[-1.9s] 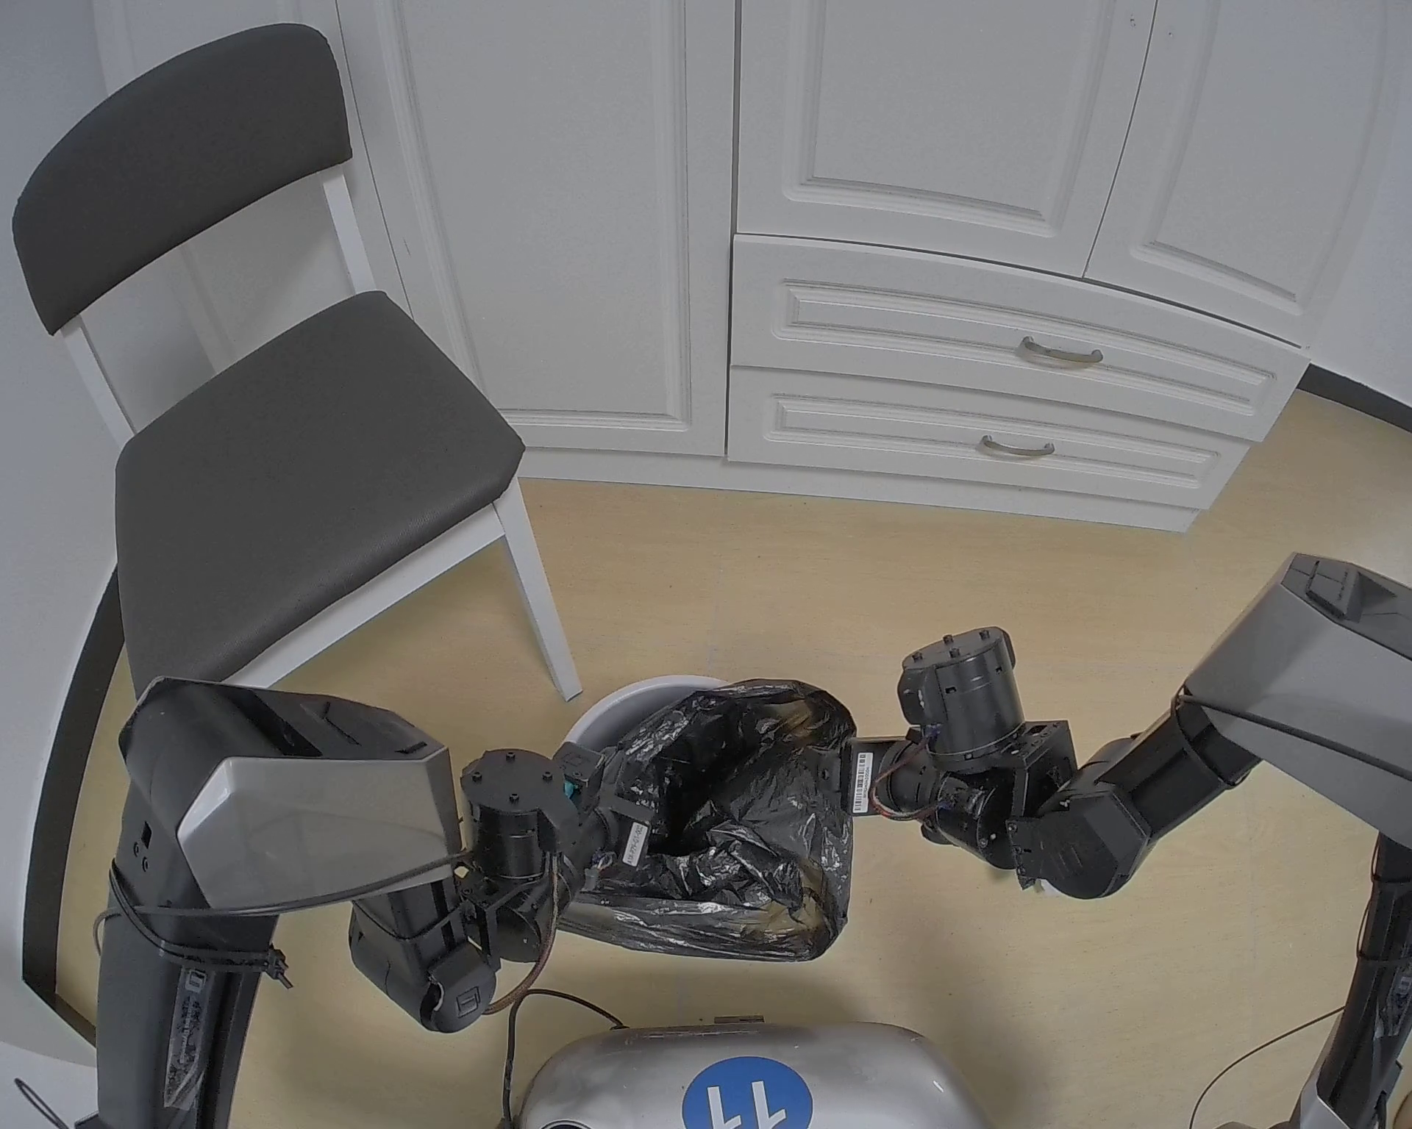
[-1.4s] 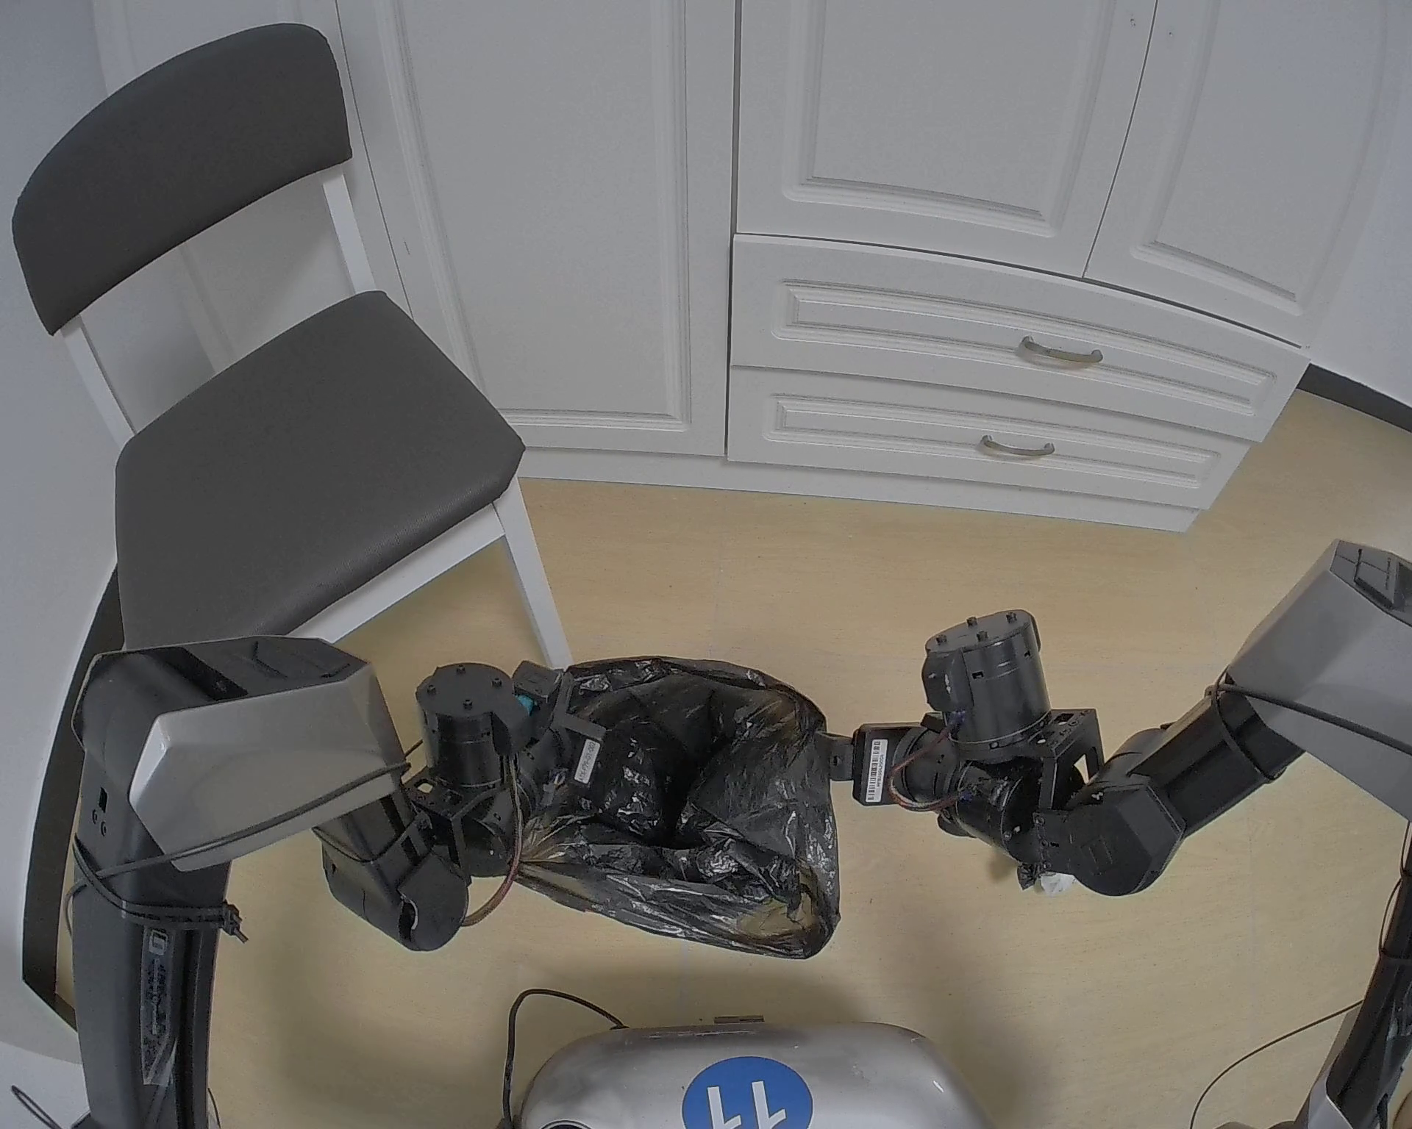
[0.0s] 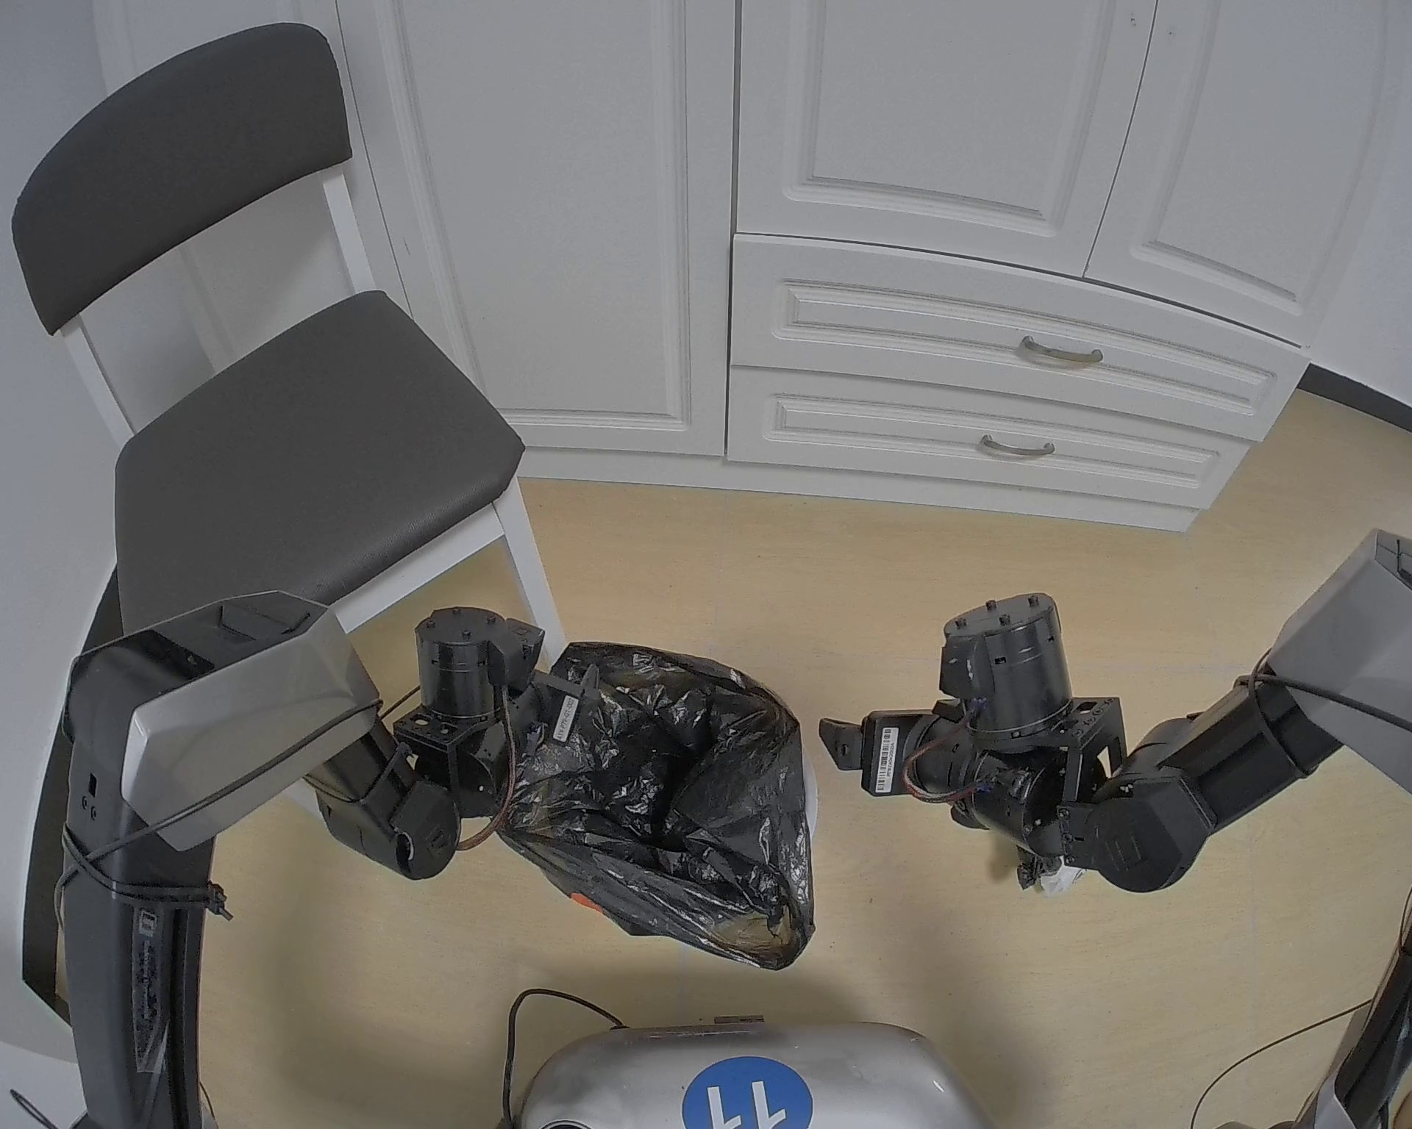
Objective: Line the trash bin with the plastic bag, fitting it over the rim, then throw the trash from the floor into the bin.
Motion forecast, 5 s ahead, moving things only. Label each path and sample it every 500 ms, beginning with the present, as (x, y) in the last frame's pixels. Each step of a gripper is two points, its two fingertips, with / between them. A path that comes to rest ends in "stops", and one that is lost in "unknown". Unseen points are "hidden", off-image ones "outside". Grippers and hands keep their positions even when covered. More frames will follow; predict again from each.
black plastic bag: (666, 798) (666, 798) (666, 798) (666, 798) (667, 798) (667, 797) (668, 796) (671, 797) (682, 799) stops
robot's left gripper: (490, 634)/(589, 671) (492, 654)/(603, 700) (436, 672)/(552, 713) (427, 738)/(544, 758) (451, 750)/(555, 732) (417, 748)/(514, 727) (415, 750)/(512, 729) (409, 745)/(504, 721) (416, 746)/(510, 721) stops
robot's right gripper: (831, 725)/(946, 721) (840, 763)/(959, 744) (819, 778)/(943, 750) (754, 789)/(878, 774) (764, 785)/(880, 779) (794, 794)/(905, 788) (800, 790)/(911, 785) (809, 786)/(918, 783) (824, 795)/(928, 792) (834, 814)/(936, 807) (815, 785)/(922, 784)

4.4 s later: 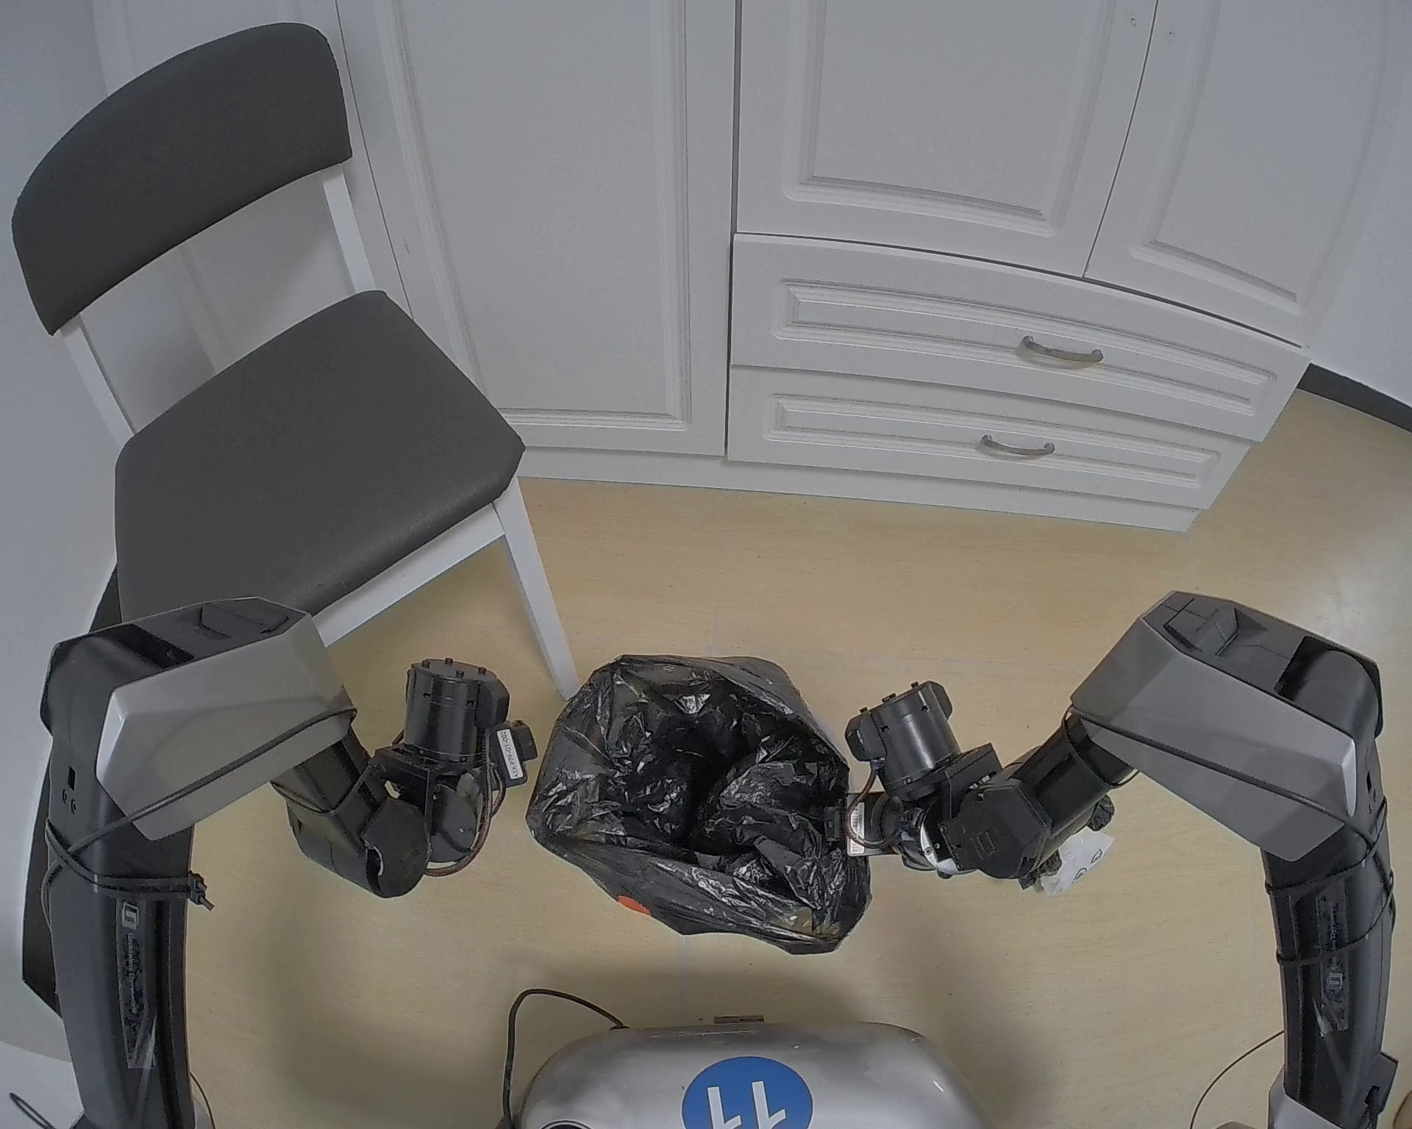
robot's left gripper: (420, 750)/(515, 726) (421, 748)/(517, 724) (431, 749)/(528, 727) (439, 745)/(538, 724) (463, 766)/(562, 749) (455, 781)/(551, 766) (418, 764)/(513, 750) (429, 743)/(525, 727) (451, 731)/(547, 710) (456, 738)/(549, 716) (455, 744)/(547, 722)
robot's right gripper: (837, 817)/(938, 810) (819, 791)/(926, 789) (798, 758)/(906, 766) (783, 744)/(890, 759) (770, 750)/(875, 765) (802, 734)/(900, 753) (814, 724)/(910, 746) (808, 696)/(901, 728) (797, 690)/(887, 726) (813, 673)/(896, 718) (814, 692)/(898, 738)

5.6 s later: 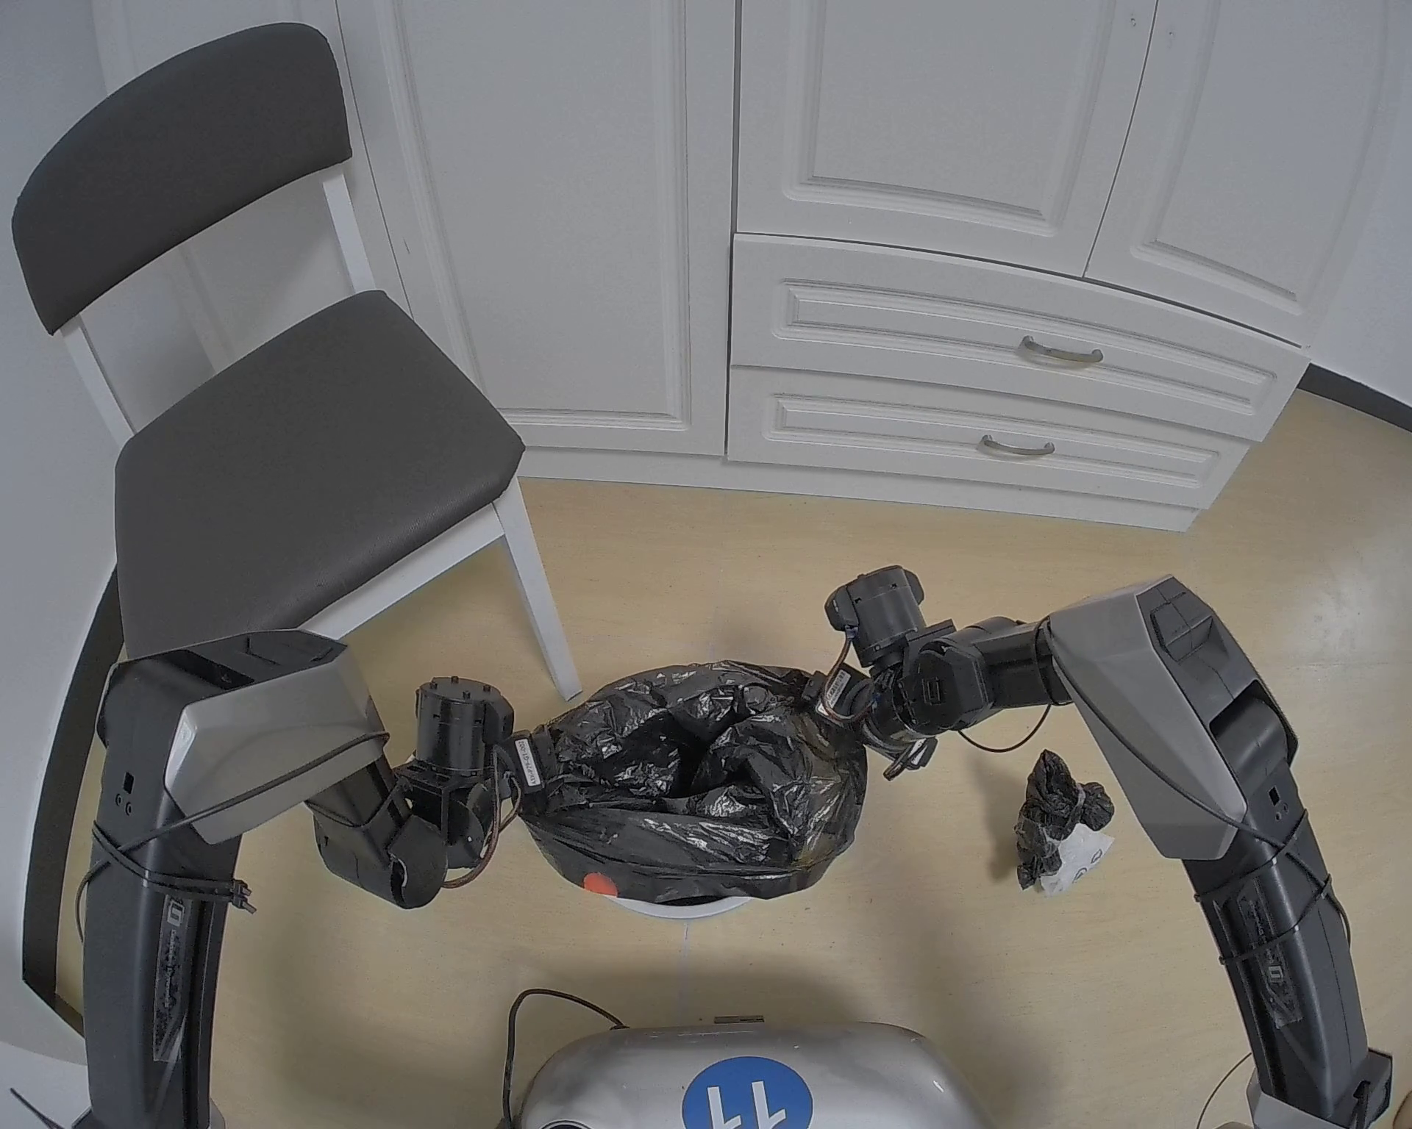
black plastic bag: (695, 783) (695, 785) (695, 787) (695, 787) (695, 787) (695, 787) (695, 787) (684, 792) (677, 807) stops
robot's left gripper: (450, 752)/(541, 731) (445, 760)/(536, 741) (431, 741)/(526, 722) (436, 727)/(537, 712) (424, 706)/(529, 691) (400, 675)/(510, 664) (391, 697)/(504, 700) (392, 700)/(504, 704) stops
robot's right gripper: (812, 704)/(894, 750) (817, 704)/(901, 751) (823, 707)/(920, 744) (733, 765)/(848, 789) (627, 839)/(750, 816) (613, 895)/(714, 827) (637, 883)/(730, 822) (686, 874)/(691, 871) (659, 925)/(664, 921) (676, 955)/(690, 944) (614, 947)/(710, 873)

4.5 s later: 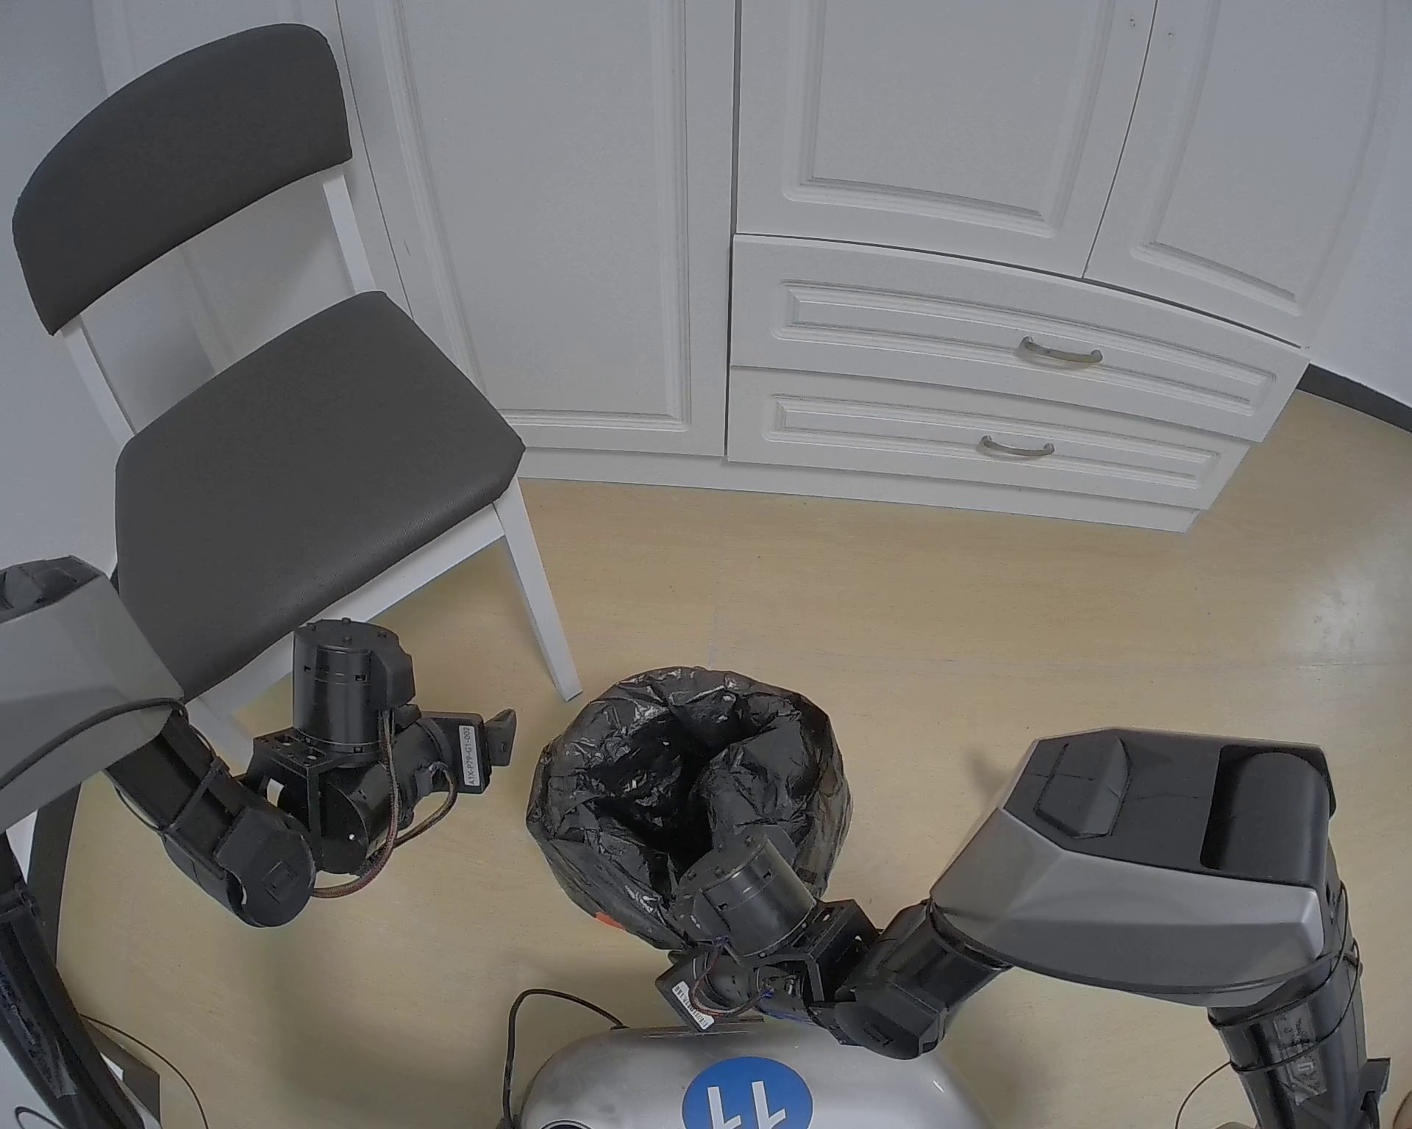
robot's left gripper: (394, 711)/(506, 716) (395, 710)/(507, 714) (392, 707)/(504, 711) (391, 707)/(503, 711) (392, 708)/(503, 712) (390, 710)/(501, 714) (395, 719)/(507, 723) (358, 742)/(473, 745) (304, 736)/(414, 731) (357, 768)/(470, 774) (439, 817)/(545, 833)
robot's right gripper: (676, 955)/(690, 944) (614, 947)/(710, 873) (711, 818)/(815, 762) (751, 797)/(851, 750) (806, 787)/(904, 747) (826, 765)/(925, 745) (847, 754)/(938, 753) (896, 763)/(972, 770) (886, 794)/(959, 799) (855, 821)/(929, 822) (841, 852)/(918, 850)

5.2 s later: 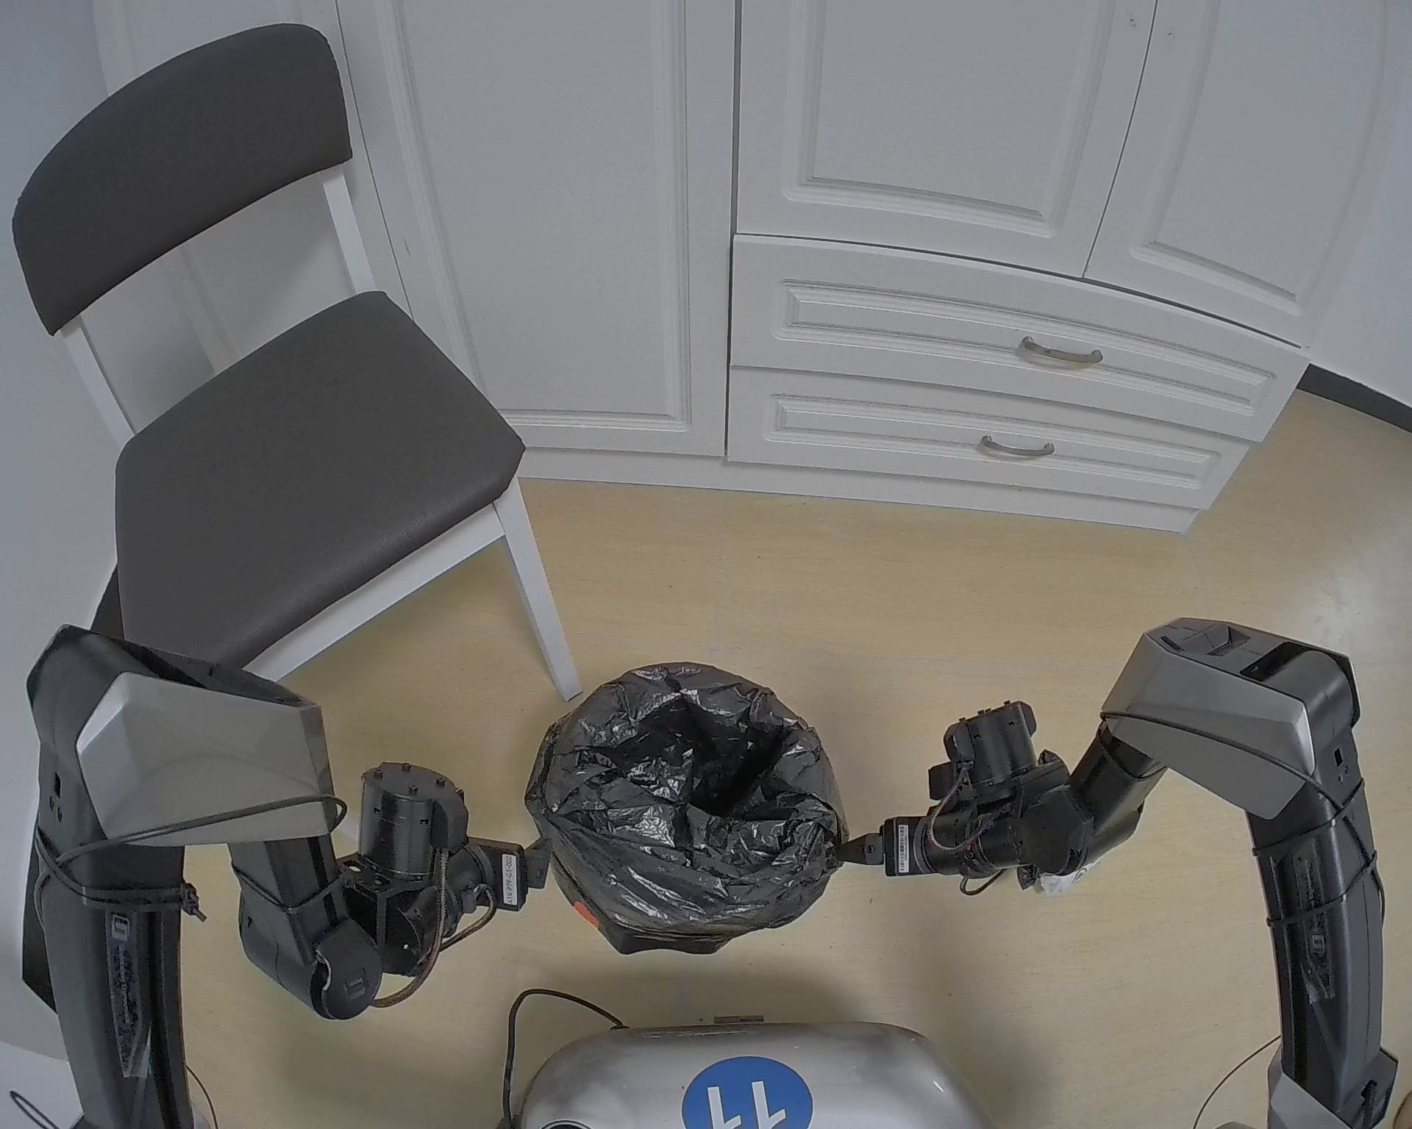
robot's left gripper: (440, 824)/(543, 839) (432, 802)/(529, 811) (447, 752)/(540, 754) (434, 738)/(527, 732) (475, 773)/(585, 781) (550, 762)/(666, 756) (534, 834)/(647, 834) (466, 882)/(582, 884) (437, 912)/(548, 909) (445, 889)/(547, 883) (442, 828)/(536, 807)
robot's right gripper: (840, 856)/(917, 852) (840, 858)/(917, 854) (887, 897)/(961, 861) (871, 849)/(952, 820) (829, 819)/(914, 805) (825, 818)/(910, 804) (826, 819)/(912, 805) (827, 819)/(913, 805) (827, 815)/(913, 800) stops

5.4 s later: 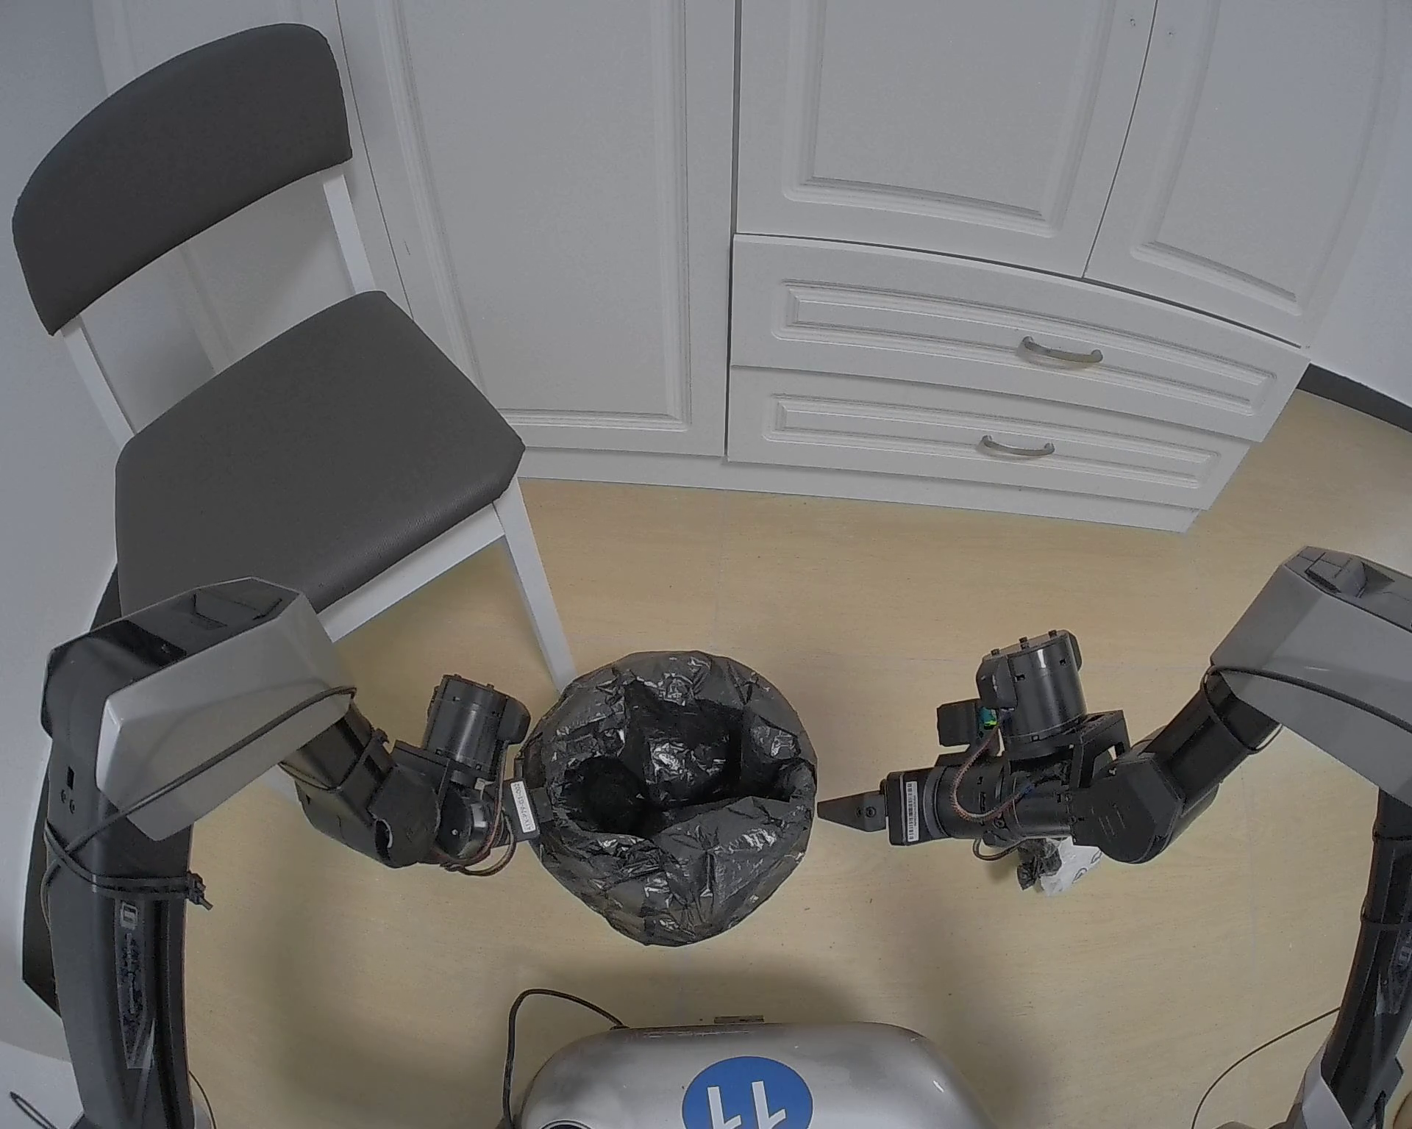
robot's left gripper: (445, 831)/(539, 808) (400, 820)/(495, 798) (422, 793)/(514, 776) (460, 791)/(549, 778) (457, 793)/(546, 780) (429, 821)/(526, 811) (421, 841)/(524, 833) (388, 791)/(497, 778) (390, 760)/(505, 746) stops
robot's right gripper: (825, 810)/(910, 796) (826, 810)/(912, 796) (835, 799)/(919, 788) (856, 774)/(939, 767) (858, 775)/(941, 769) (810, 781)/(908, 762) (620, 770)/(736, 768) (576, 751)/(680, 769) (609, 758)/(705, 777) (618, 797)/(717, 813) (602, 863)/(709, 869)

